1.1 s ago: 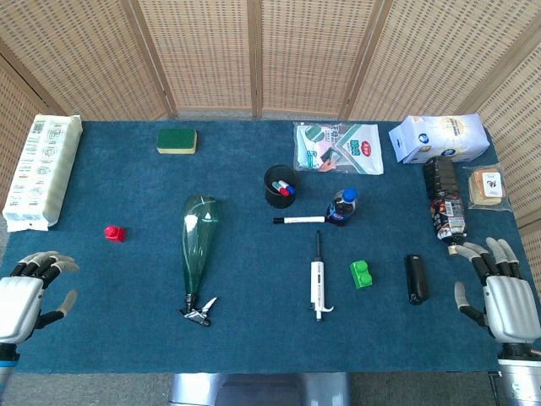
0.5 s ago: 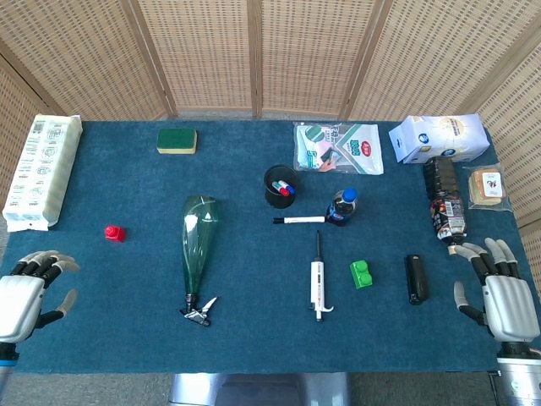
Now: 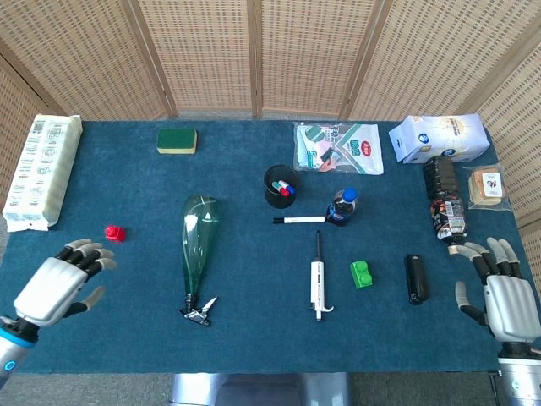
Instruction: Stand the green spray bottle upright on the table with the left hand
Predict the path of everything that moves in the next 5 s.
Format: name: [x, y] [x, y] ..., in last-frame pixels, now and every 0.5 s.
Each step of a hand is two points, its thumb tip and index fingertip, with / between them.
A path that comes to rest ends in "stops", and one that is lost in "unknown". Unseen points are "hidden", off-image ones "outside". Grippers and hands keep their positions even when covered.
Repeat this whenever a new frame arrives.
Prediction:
green spray bottle: [199, 250] [199, 250] [199, 250] [199, 250] [199, 250] [196, 249] [182, 245] [172, 232] [169, 225] [176, 226] [186, 229]
left robot hand: [104, 288]/[117, 266] [135, 290]/[162, 266] [164, 285]/[194, 266] [184, 286]/[211, 270] [195, 292]/[221, 280] [197, 291]/[218, 280] [200, 289]/[210, 286] [194, 270]/[203, 260] [186, 241]/[195, 226] [178, 217]/[182, 197] [181, 215]/[188, 196]
right robot hand: [460, 282]/[456, 248] [466, 285]/[464, 250] [473, 285]/[472, 250] [480, 285]/[480, 251] [485, 286]/[485, 251] [487, 285]/[488, 251] [493, 286]/[495, 251] [490, 286]/[493, 251] [483, 285]/[484, 250] stops

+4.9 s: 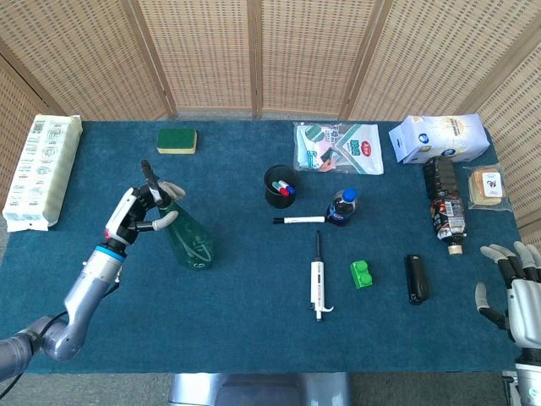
green spray bottle: [183, 228] [196, 231] [198, 237] stops
left robot hand: [177, 213]/[184, 195] [198, 220]/[205, 200] [202, 234]/[209, 210] [198, 240]/[204, 206] [197, 240]/[200, 193] [193, 242]/[193, 187] [192, 245]/[191, 188] [184, 250]/[183, 193] [160, 257]/[160, 198] [114, 272]/[110, 212] [67, 292]/[61, 231]
right robot hand: [481, 282]/[480, 249] [488, 285]/[489, 251] [489, 286]/[490, 252] [489, 286]/[490, 251] [489, 286]/[490, 251] [489, 284]/[489, 250] [489, 285]/[490, 250] [487, 284]/[488, 250] [482, 282]/[483, 247] [477, 277]/[476, 243] [474, 273]/[471, 240]

